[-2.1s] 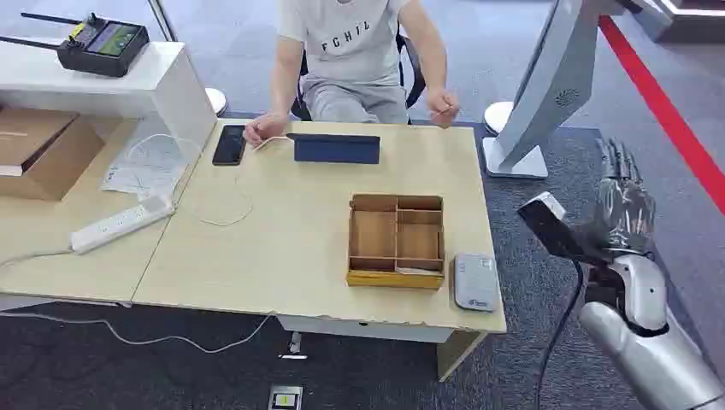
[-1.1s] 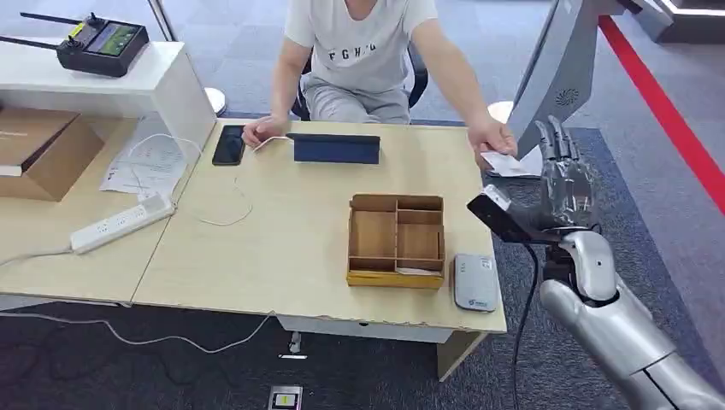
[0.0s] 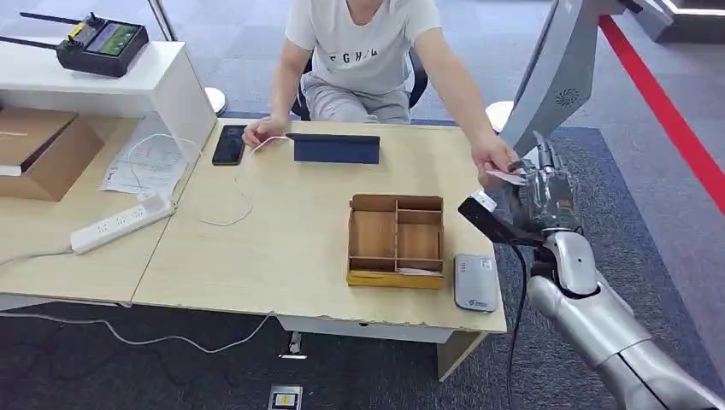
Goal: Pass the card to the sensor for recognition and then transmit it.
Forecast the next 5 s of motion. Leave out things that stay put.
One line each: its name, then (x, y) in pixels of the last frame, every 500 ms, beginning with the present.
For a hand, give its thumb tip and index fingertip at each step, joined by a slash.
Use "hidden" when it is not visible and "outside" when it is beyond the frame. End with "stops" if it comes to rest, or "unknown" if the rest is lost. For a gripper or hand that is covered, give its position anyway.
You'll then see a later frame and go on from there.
white ID card: (507, 177) (512, 189) (493, 230) (486, 251) (477, 268) (473, 279) (475, 281) (474, 279) (474, 240) (464, 163) (437, 126)
robot hand: (507, 187)/(511, 168) (510, 195)/(506, 183) (494, 234)/(489, 221) (487, 255)/(482, 241) (478, 273)/(472, 260) (474, 283)/(467, 274) (476, 285)/(470, 277) (475, 284)/(470, 274) (476, 246)/(470, 232) (466, 169)/(457, 154) (441, 134)/(429, 120)
human hand on the right: (503, 170)/(511, 171) (469, 167)/(477, 171) (411, 138)/(417, 147) (403, 142)/(410, 149) (403, 142)/(410, 150) (402, 142)/(409, 151) (402, 142)/(409, 151) (402, 142)/(409, 152) (402, 142)/(409, 152) (402, 128)/(409, 139) (396, 106)/(407, 117)

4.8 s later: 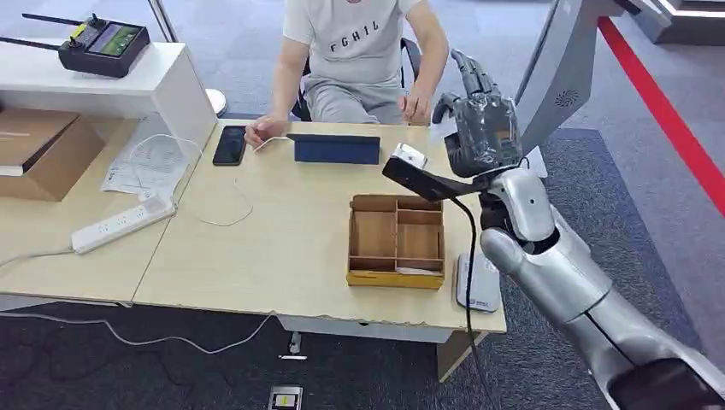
white ID card: (444, 128) (427, 123) (418, 126) (411, 118) (425, 123) (410, 141) stops
robot hand: (447, 135)/(436, 120) (430, 132)/(419, 120) (425, 138)/(416, 128) (409, 145)/(410, 108) (410, 155)/(436, 93) (460, 196)/(491, 148) (469, 233)/(495, 181) (470, 249)/(496, 190) (449, 262)/(481, 197) (432, 272)/(462, 203) (431, 277)/(440, 206)
human hand on the left: (261, 139)/(252, 143) (260, 139)/(251, 143) (259, 139)/(250, 143) (259, 139)/(249, 143) (259, 139)/(249, 143) (260, 139)/(251, 143) (262, 139)/(253, 143) (271, 139)/(261, 146) stops
human hand on the right: (402, 106)/(408, 119) (388, 106)/(406, 114) (392, 112)/(411, 119) (396, 98)/(411, 110) (414, 117)/(424, 124) (403, 133)/(412, 140) (407, 146)/(416, 147) stops

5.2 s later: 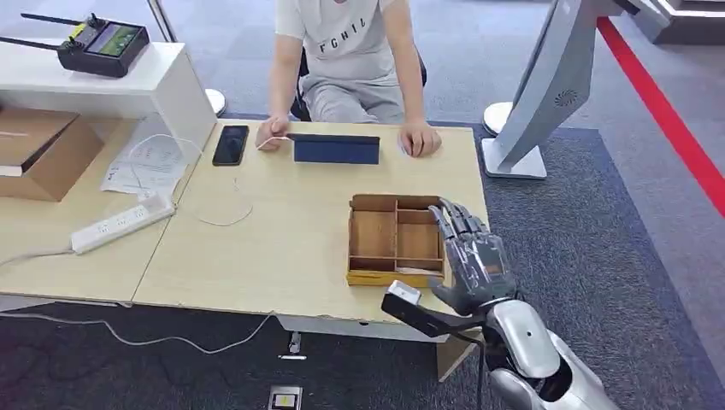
robot hand: (431, 280)/(432, 207) (421, 283)/(419, 208) (411, 290)/(408, 217) (410, 292)/(405, 222) (411, 291)/(407, 222) (414, 292)/(411, 223) (416, 293)/(414, 226) (417, 294)/(416, 229) (419, 294)/(417, 230) (419, 293)/(415, 234) (420, 283)/(414, 247)

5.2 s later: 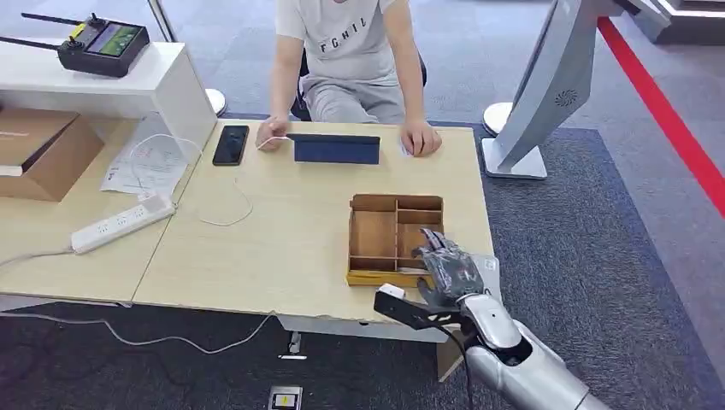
thin pale card: (418, 272) (418, 268) (418, 265) (419, 259) (423, 249) (427, 238) (427, 190) (423, 167) (417, 161) (414, 154) (420, 140)
robot hand: (420, 280)/(413, 253) (422, 276)/(415, 252) (423, 272)/(418, 252) (425, 267)/(420, 249) (430, 253)/(425, 235) (436, 238)/(430, 221) (435, 189)/(426, 173) (429, 165)/(421, 148) (423, 162)/(416, 143) (423, 165)/(422, 137) (480, 185)/(507, 131)

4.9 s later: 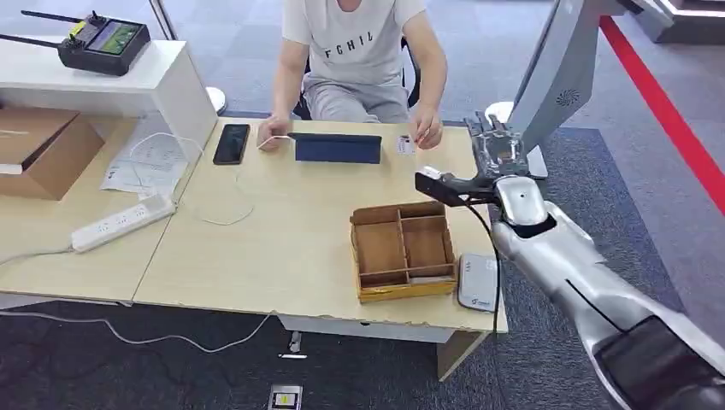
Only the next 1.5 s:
robot hand: (444, 177)/(467, 120) (589, 240)/(623, 198) (643, 297)/(677, 265) outside

